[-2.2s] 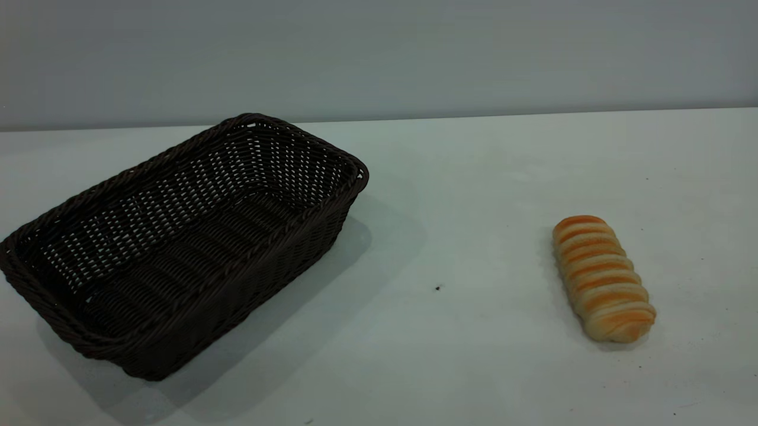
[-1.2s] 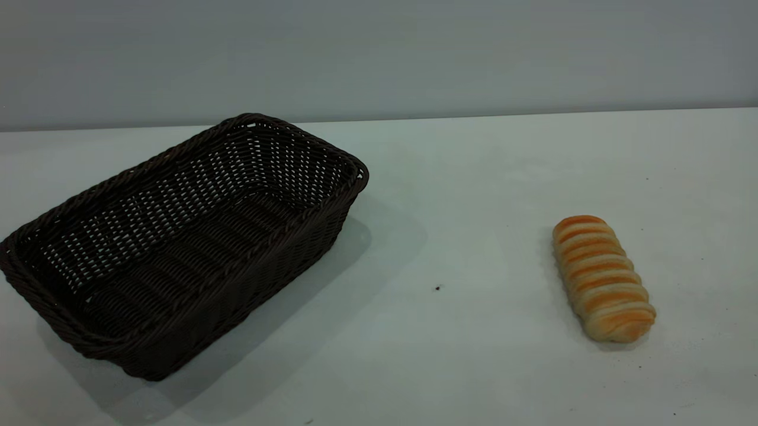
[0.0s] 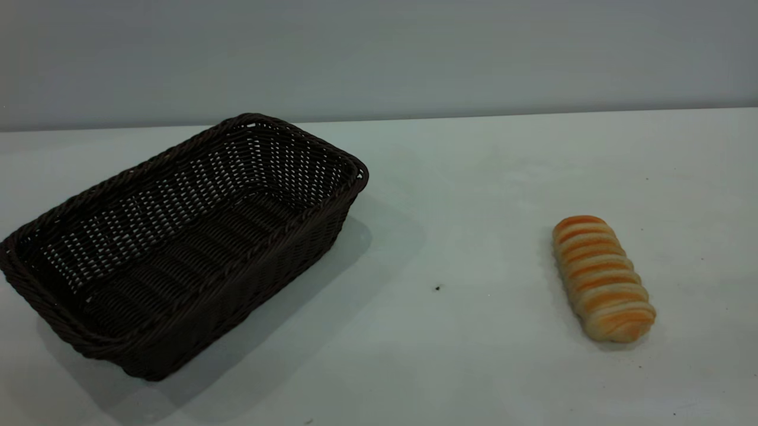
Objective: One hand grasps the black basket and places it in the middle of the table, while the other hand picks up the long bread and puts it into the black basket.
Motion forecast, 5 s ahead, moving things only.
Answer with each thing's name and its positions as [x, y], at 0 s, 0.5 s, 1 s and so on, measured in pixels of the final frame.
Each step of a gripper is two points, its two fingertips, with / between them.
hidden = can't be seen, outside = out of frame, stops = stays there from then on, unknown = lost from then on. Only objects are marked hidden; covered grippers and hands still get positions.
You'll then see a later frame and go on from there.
black wicker basket: [187, 244] [187, 244] [187, 244] [187, 244] [187, 244] [187, 244] [201, 241] [257, 233] [264, 250] [293, 248] [328, 260]
robot's left gripper: outside outside outside outside/[29, 304] outside/[65, 288] outside/[64, 295] [35, 340]/[102, 318] [101, 284]/[114, 279] [98, 292]/[113, 288] [137, 257]/[151, 255] [181, 266]/[195, 267]
robot's right gripper: outside outside outside outside outside outside outside outside outside outside [757, 118]/outside

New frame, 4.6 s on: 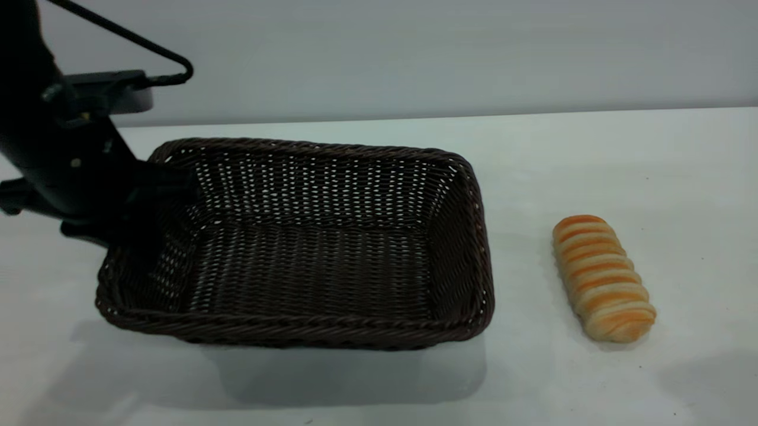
black wicker basket: [300, 247] [335, 263] stops
long striped bread: [603, 279] [603, 279] [603, 279] [603, 279] [603, 279] [601, 280] [612, 243] [588, 162] [510, 132] [456, 144] [430, 224]
robot's left gripper: [143, 251]/[157, 251] [182, 267]/[195, 267] [154, 244]/[215, 247] [155, 188]/[202, 194] [125, 69]/[172, 71] outside outside outside outside outside outside
robot's right gripper: outside [748, 133]/outside [695, 175]/[749, 168] [659, 240]/[713, 234] [614, 271]/[664, 263] [597, 306]/[641, 297] [625, 295]/[629, 294] [636, 161]/[640, 159] [519, 166]/[523, 163] [490, 166]/[495, 162] [451, 165]/[475, 148]

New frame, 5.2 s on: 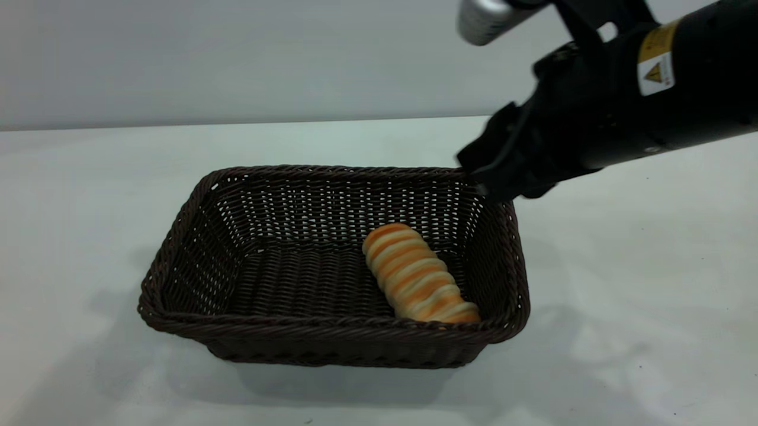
robot's right gripper: [465, 165]/[488, 148] [588, 63]/[615, 48] outside outside outside stops

